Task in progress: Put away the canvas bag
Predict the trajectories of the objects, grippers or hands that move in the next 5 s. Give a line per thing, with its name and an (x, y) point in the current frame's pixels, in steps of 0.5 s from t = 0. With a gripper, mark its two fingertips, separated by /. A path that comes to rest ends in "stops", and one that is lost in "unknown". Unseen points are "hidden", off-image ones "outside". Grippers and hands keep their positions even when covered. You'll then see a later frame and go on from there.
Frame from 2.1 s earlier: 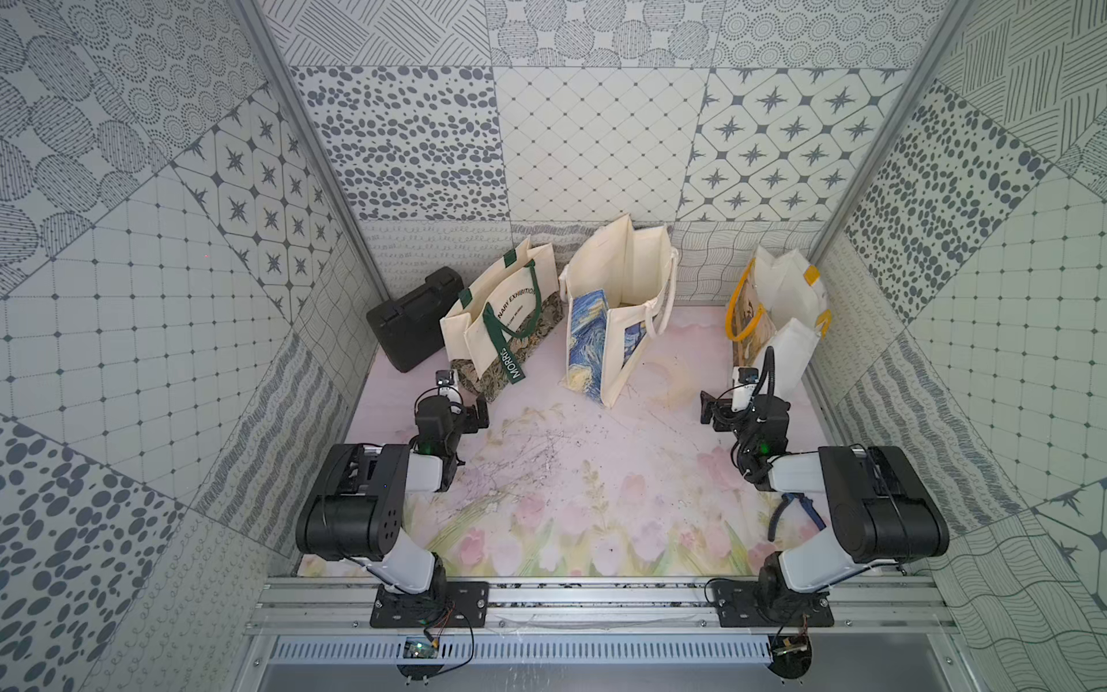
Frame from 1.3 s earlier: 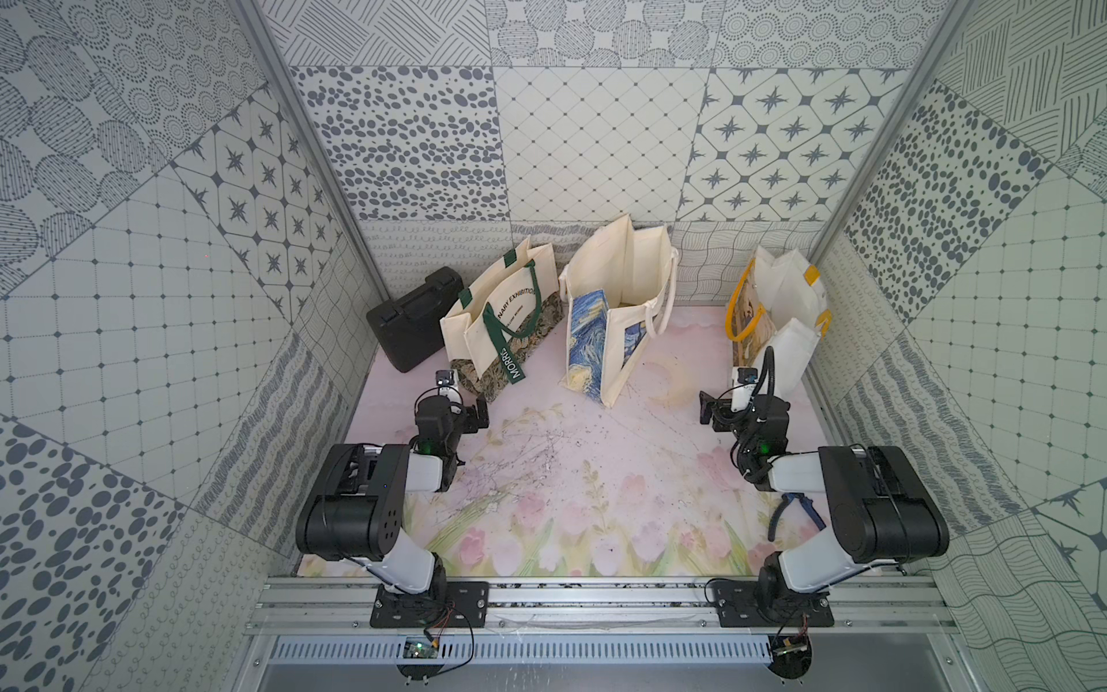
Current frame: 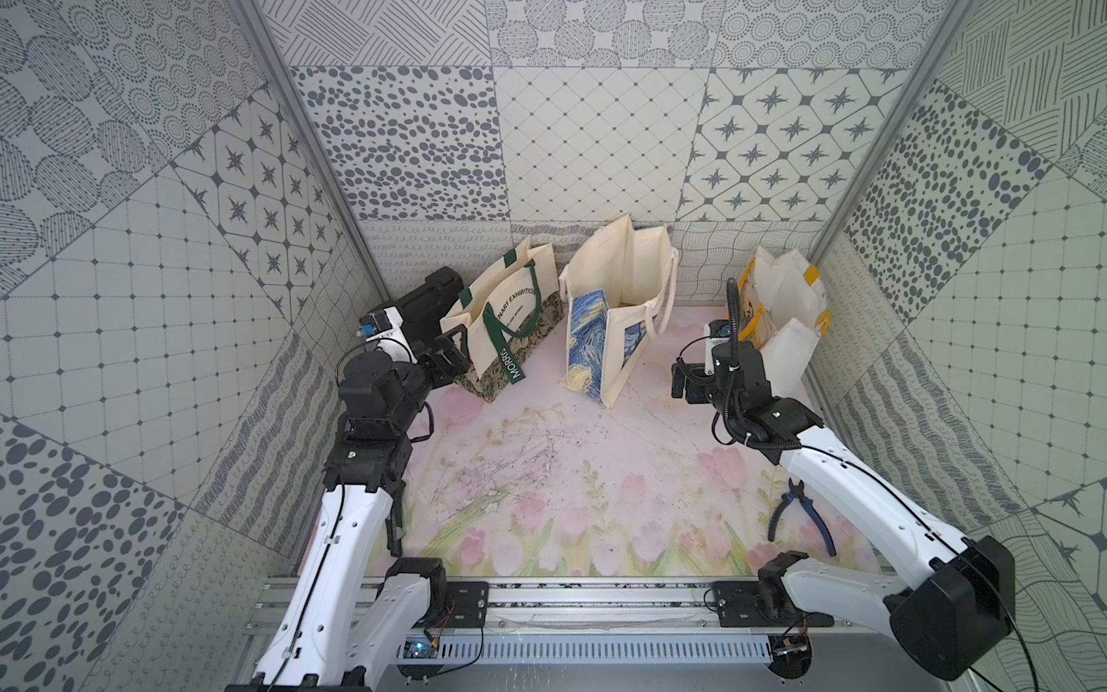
robot's left gripper: (424, 343)/(463, 328) (496, 340)/(531, 334) (562, 334)/(599, 340) (579, 320)/(616, 331) (599, 325)/(621, 335) (577, 331)/(613, 346) (529, 328)/(565, 334) (562, 319)/(590, 330) (589, 324)/(613, 339) (592, 323)/(617, 339) (594, 325)/(606, 332)
robot's right gripper: (674, 367)/(719, 366) (661, 390)/(702, 390) (686, 392)/(722, 406) (685, 392)/(718, 407) (684, 397)/(716, 412) (682, 403)/(713, 419) (675, 401)/(689, 409) (632, 342)/(632, 342) (615, 332)/(615, 332) (607, 332)/(607, 332) (608, 340)/(608, 340)

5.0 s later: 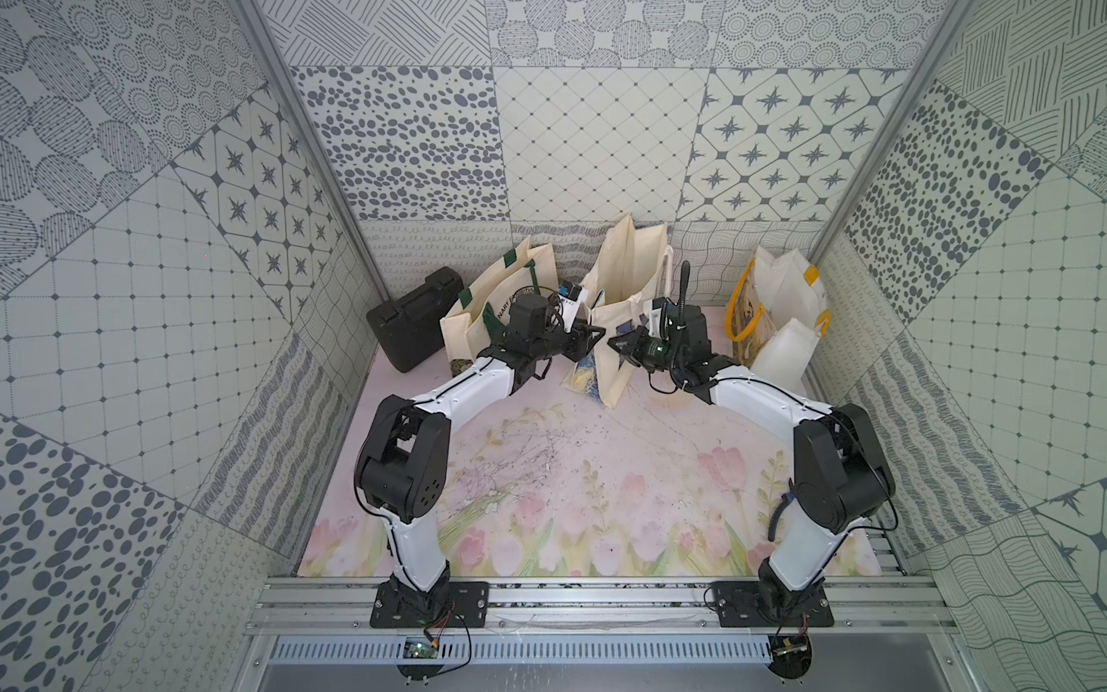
canvas tote bag with Starry Night print: (619, 310) (618, 318) (624, 355) (645, 410) (646, 432) (640, 435) (637, 437) (636, 438) (635, 438) (638, 436) (644, 430)
robot's left gripper: (594, 325)/(606, 332) (591, 335)/(591, 335) (593, 362)/(594, 363) (596, 418)/(596, 419) (583, 425)/(583, 426) (581, 418)/(581, 419) (576, 422)/(577, 424) (574, 425)/(574, 427) (573, 426)/(573, 428) (573, 425)/(573, 428) (576, 407)/(582, 425)
robot's right gripper: (608, 342)/(608, 342) (645, 341)/(645, 341) (670, 328)/(688, 323) (649, 339)/(664, 321) (610, 402)/(615, 374) (586, 422)/(589, 390) (579, 409)/(583, 374) (573, 418)/(573, 390) (580, 415)/(579, 402) stops

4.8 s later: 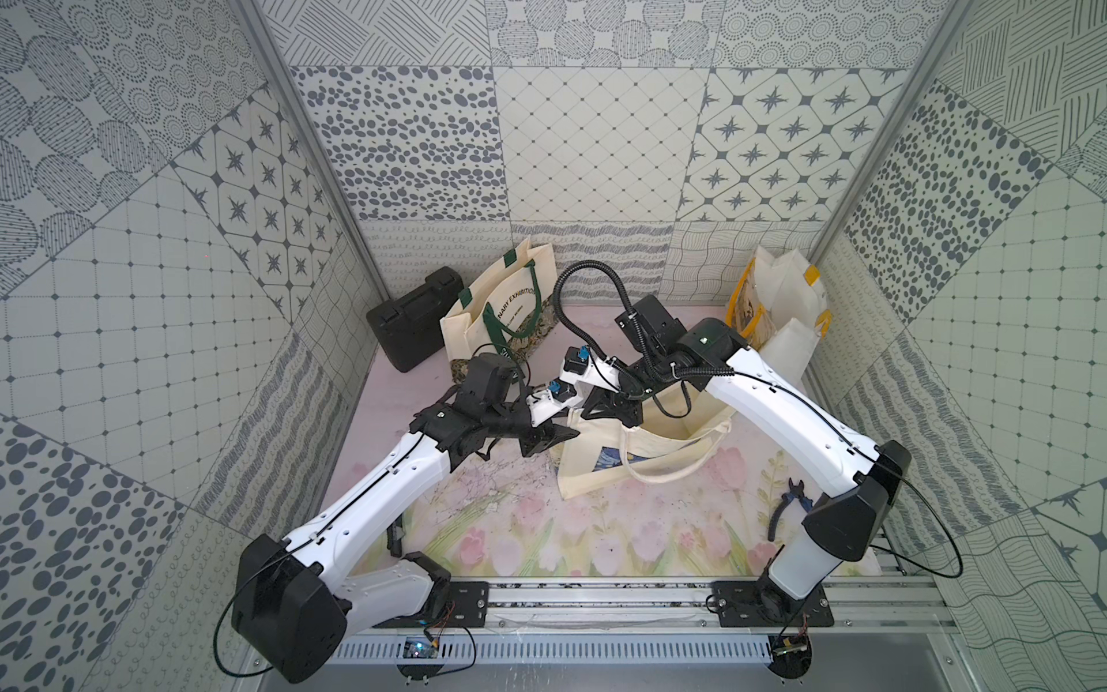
canvas tote bag with Starry Night print: (640, 434) (649, 426) (659, 407) (659, 405) (661, 398) (664, 389) (671, 387) (678, 382) (676, 384) (667, 397) (657, 413)
robot's left gripper: (571, 413)/(577, 432) (580, 400)/(586, 418) (580, 395)/(586, 412) (585, 399)/(585, 400) (586, 403)/(586, 403) (586, 395)/(589, 404) (582, 407)/(589, 423) (579, 422)/(586, 436) (581, 430)/(582, 431) (574, 411)/(583, 430) (587, 399)/(595, 417)
robot's right gripper: (583, 418)/(583, 416) (585, 401)/(586, 400) (607, 368)/(608, 367) (604, 365)/(605, 364) (624, 343)/(625, 343) (635, 321)/(635, 321) (640, 313)/(640, 313) (649, 307)/(650, 307) (655, 305)/(655, 305) (630, 345)/(630, 344) (601, 377)/(602, 376)

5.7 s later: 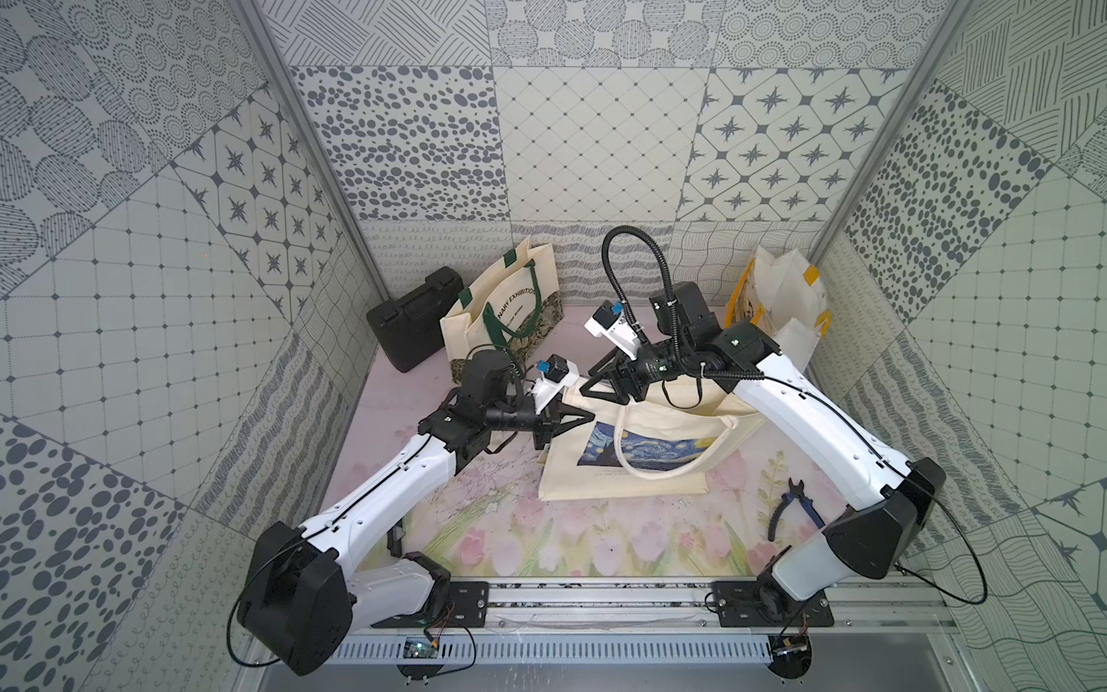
canvas tote bag with Starry Night print: (643, 436) (627, 439) (622, 435) (615, 430) (606, 427) (600, 425) (594, 424) (589, 422) (586, 409) (616, 403) (629, 386)
robot's left gripper: (592, 414)/(593, 415) (571, 416)/(571, 417) (565, 420)/(565, 421) (554, 402)/(555, 403) (543, 390)/(544, 391) (540, 382)/(541, 383) (539, 380)/(540, 381) (537, 375)/(538, 378) (512, 329)/(525, 338) (491, 352)/(515, 356) (572, 387)/(592, 405)
robot's right gripper: (582, 391)/(590, 376) (601, 405)/(609, 386) (676, 342)/(693, 337) (688, 363)/(698, 367) (683, 372)/(688, 374) (677, 383)/(681, 382) (655, 415)/(663, 407) (655, 415)/(656, 414) (646, 385)/(647, 385) (667, 367)/(669, 367) (636, 370)/(639, 369)

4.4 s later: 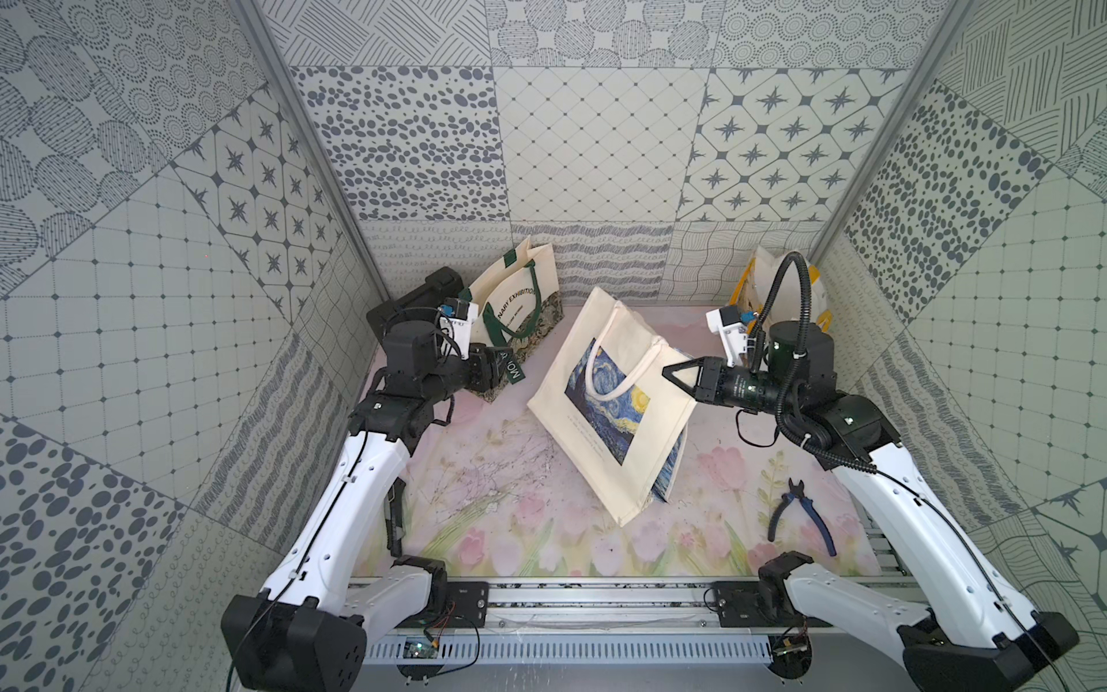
canvas tote bag with Starry Night print: (614, 405) (627, 388) (644, 378) (668, 383) (671, 381) (672, 380) (668, 375) (666, 374) (660, 370) (648, 361) (660, 354)
robot's left gripper: (488, 347)/(512, 351) (563, 383)/(584, 398) (591, 395)/(610, 416) (599, 396)/(623, 426) (619, 391)/(643, 423) (632, 371)/(662, 399) (624, 369)/(655, 392) (634, 375)/(650, 386) (636, 379)/(644, 384) (632, 389)/(639, 393) (616, 396)/(637, 410)
robot's right gripper: (663, 371)/(664, 371) (639, 371)/(641, 370) (665, 355)/(668, 356) (651, 359)/(654, 360) (639, 377)/(641, 379) (648, 370)/(650, 372) (655, 365)/(656, 368) (653, 359)/(655, 361) (655, 354)/(657, 356) (664, 342)/(665, 344) (670, 330)/(671, 333)

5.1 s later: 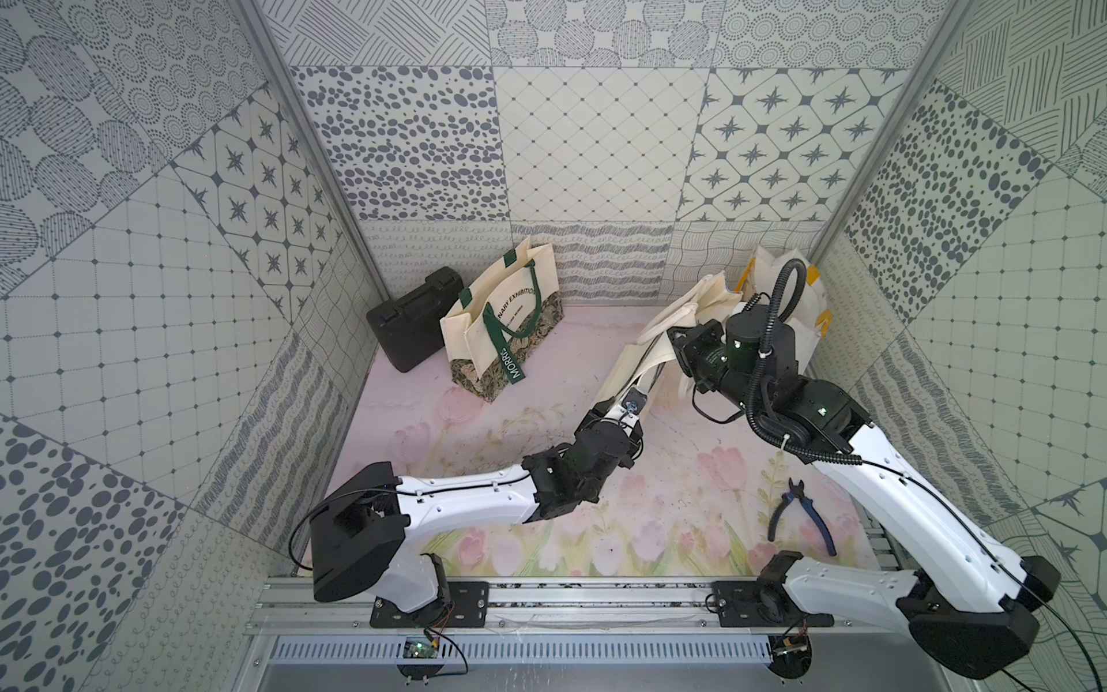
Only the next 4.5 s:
canvas tote bag with Starry Night print: (662, 353) (673, 348) (684, 354) (688, 377) (684, 377) (677, 403) (669, 436) (664, 454) stops
robot's left gripper: (614, 398)/(636, 412) (608, 404)/(632, 419) (621, 419)/(623, 421) (638, 451)/(640, 452) (630, 439)/(632, 439) (608, 469)/(609, 468) (604, 466)/(607, 463) (574, 472)/(586, 466) (550, 457)/(566, 453) (552, 451)/(567, 450)
robot's right gripper: (671, 328)/(672, 331) (680, 320)/(681, 322) (684, 324)/(686, 326) (664, 328)/(666, 330) (627, 327)/(630, 328) (596, 372)/(598, 373) (594, 397)/(596, 398) (592, 408)/(594, 409) (588, 390)/(604, 397) (690, 393)/(707, 403)

